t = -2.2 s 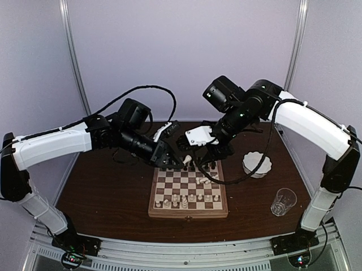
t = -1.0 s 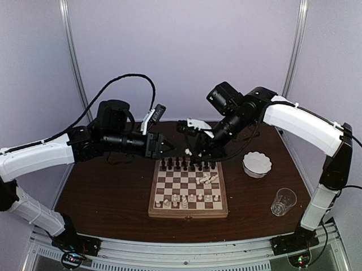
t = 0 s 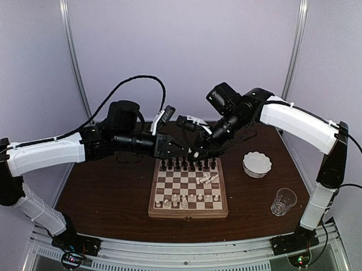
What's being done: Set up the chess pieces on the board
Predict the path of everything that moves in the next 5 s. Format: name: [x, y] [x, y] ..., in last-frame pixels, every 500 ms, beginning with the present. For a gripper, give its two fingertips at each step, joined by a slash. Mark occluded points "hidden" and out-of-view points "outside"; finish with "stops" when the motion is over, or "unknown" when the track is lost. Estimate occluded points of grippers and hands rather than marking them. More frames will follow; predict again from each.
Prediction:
white chess king: [193, 153] [191, 157] [196, 201] [193, 202] [191, 203] [190, 203] [193, 204] [194, 205] [194, 205] [192, 203] [192, 202]
robot's left gripper: [185, 150]/[188, 150] [185, 154]/[187, 155] [195, 197]/[197, 200] [193, 197]/[195, 200] [191, 200]/[193, 203] [191, 202]/[192, 205] [192, 200]/[194, 203] [192, 198]/[195, 205] [193, 201]/[195, 204] [191, 198]/[193, 201] [190, 197]/[193, 202]
robot's right gripper: [189, 161]/[189, 159] [220, 154]/[220, 147] [249, 167]/[251, 161] [249, 163]/[251, 156] stops

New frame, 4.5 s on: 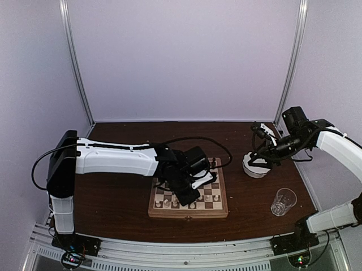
robot's left gripper: [191, 198]/[193, 201] [190, 197]/[193, 202] [191, 196]/[195, 202] [199, 182]/[204, 190] [191, 165]/[198, 168] [179, 174]/[188, 176] [173, 167]/[182, 168] [180, 166]/[188, 168] [183, 170]/[191, 171] [191, 175]/[198, 176] [195, 178]/[201, 177]
robot's right gripper: [249, 164]/[251, 157] [249, 164]/[251, 157] [249, 164]/[251, 157] [249, 165]/[250, 158] [232, 167]/[232, 161] [218, 175]/[218, 167] [214, 179]/[213, 171] [217, 182]/[215, 174] [219, 182]/[219, 180] [216, 181]/[216, 179] [214, 176]/[213, 175]

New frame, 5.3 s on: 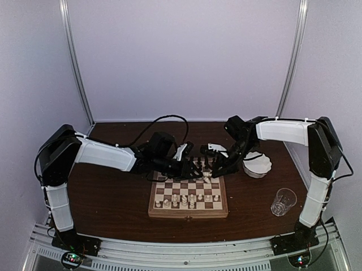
white chess bishop: [206, 174] [206, 174] [201, 176] [190, 176] [188, 170] [190, 161] [192, 155] [191, 155] [182, 161] [178, 166] [195, 176]
small white chess piece: [206, 180] [206, 180] [202, 182] [193, 180] [191, 179] [193, 178] [195, 177] [195, 177] [191, 179] [185, 176] [184, 175]
small white chess piece: [199, 178] [197, 178] [196, 178] [194, 177] [193, 172] [192, 165] [192, 161] [193, 162] [197, 174] [194, 186] [193, 189]
robot's left gripper: [196, 176]/[202, 175] [200, 172]/[202, 172] [198, 174]/[200, 173] [190, 172]/[192, 172] [185, 170]/[187, 170] [185, 162]/[187, 161] [189, 153]/[190, 151] [188, 152]/[189, 150] [179, 156]/[180, 154] [174, 166]/[176, 165] [178, 157]/[180, 157]
robot's right gripper: [213, 176]/[213, 175] [213, 177]/[213, 176] [214, 175]/[214, 174] [215, 179]/[215, 178] [213, 178]/[214, 174] [203, 171]/[203, 165] [193, 168]/[194, 162] [192, 168]/[193, 166] [201, 179]/[201, 177] [202, 186]/[203, 183] [212, 175]/[213, 170]

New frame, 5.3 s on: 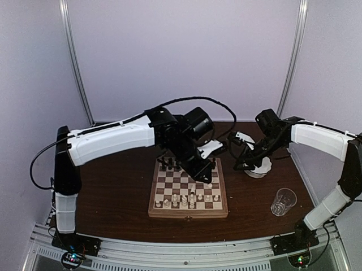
white chess bishop: [209, 183] [203, 197] [198, 203] stops
robot's left gripper: [207, 180]/[209, 181] [201, 197]/[203, 199] [199, 202]/[200, 204] [203, 200]/[204, 202] [201, 200]/[202, 203] [200, 202]/[202, 204] [200, 202]/[202, 204] [202, 186]/[207, 193] [173, 171]/[179, 175] [178, 169]/[185, 173] [181, 173]/[184, 174]

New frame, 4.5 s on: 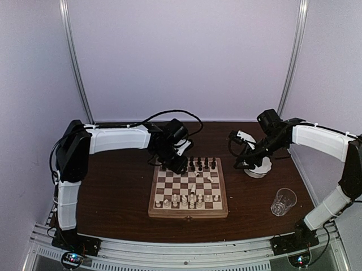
small white chess piece: hidden hidden hidden [182, 172] hidden [184, 142] [186, 123] [186, 116] [186, 114] [187, 114] [180, 116]
black chess pawn: hidden hidden hidden hidden hidden [184, 147] [188, 128] [189, 120] stops
robot's left gripper: [178, 169]/[185, 173] [181, 173]/[184, 174] [181, 175]/[183, 176] [176, 176]/[178, 177] [179, 175]/[180, 176] [182, 151]/[184, 151] [185, 125]/[187, 125] [185, 121]/[187, 121] stops
robot's right gripper: [235, 167]/[237, 161] [234, 168]/[237, 162] [234, 168]/[237, 162] [230, 168]/[232, 163] [214, 170]/[215, 164] [206, 155]/[207, 152] [198, 112]/[195, 119] [195, 116]/[191, 123] [193, 118]/[190, 123] [194, 118]/[192, 121] [194, 122]/[194, 122]

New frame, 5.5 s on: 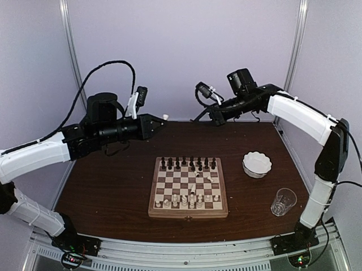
small white chess piece: [165, 117] [149, 125] [136, 131] [135, 135] [134, 136] [135, 137] [135, 138] [138, 140] [155, 145] [195, 146] hidden
black chess pawn: [192, 121] hidden hidden hidden hidden hidden hidden hidden [187, 170] stops
robot's left gripper: [165, 123]/[166, 123] [137, 130]/[139, 130] [134, 135]/[136, 136] [133, 140]/[135, 140] [133, 141]/[135, 141] [134, 142]/[136, 142] [134, 143]/[136, 143] [135, 144]/[137, 144] [153, 151]/[155, 151] [195, 152]/[195, 151] [201, 154]/[202, 153]
robot's right gripper: [194, 124]/[195, 124] [196, 164]/[196, 163] [193, 169]/[193, 167] [189, 168]/[189, 167] [189, 168]/[188, 166] [189, 170]/[188, 167] [188, 170]/[187, 166] [187, 169]/[186, 165] [203, 142]/[203, 134] [210, 156]/[206, 144] [208, 160]/[203, 147]

